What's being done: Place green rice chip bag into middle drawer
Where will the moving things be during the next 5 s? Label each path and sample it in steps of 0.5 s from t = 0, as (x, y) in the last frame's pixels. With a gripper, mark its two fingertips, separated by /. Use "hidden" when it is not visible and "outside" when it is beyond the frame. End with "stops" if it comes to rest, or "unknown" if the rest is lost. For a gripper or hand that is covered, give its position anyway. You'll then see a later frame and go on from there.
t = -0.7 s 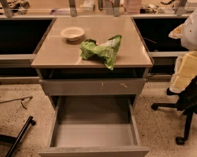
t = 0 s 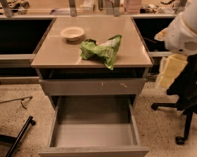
green rice chip bag: (102, 52) (102, 52) (102, 52) (102, 52) (102, 52) (102, 52) (103, 52) (103, 55) (101, 65) (100, 72) (100, 76)
robot gripper: (159, 90)/(155, 38) (143, 83)/(140, 36) (127, 77)/(126, 34) (113, 71)/(113, 31) (103, 65)/(104, 28) (102, 61)/(103, 33) (101, 57)/(102, 39) (99, 58)/(101, 45) (98, 68)/(101, 55) (97, 75)/(101, 62) (96, 78)/(100, 66)

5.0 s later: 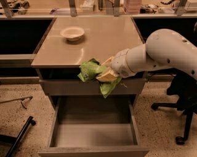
green rice chip bag: (100, 76) (95, 102) (93, 112) (91, 116) (90, 120) (89, 123) (88, 127) stops
robot gripper: (96, 78)/(100, 66) (92, 104)/(96, 93) (90, 114)/(94, 104) (89, 118)/(92, 108) (88, 121)/(91, 113) (87, 125)/(90, 116) (86, 128)/(89, 120) (86, 128)/(89, 120) (86, 128)/(90, 121) (86, 128)/(90, 121) (86, 129)/(91, 120)

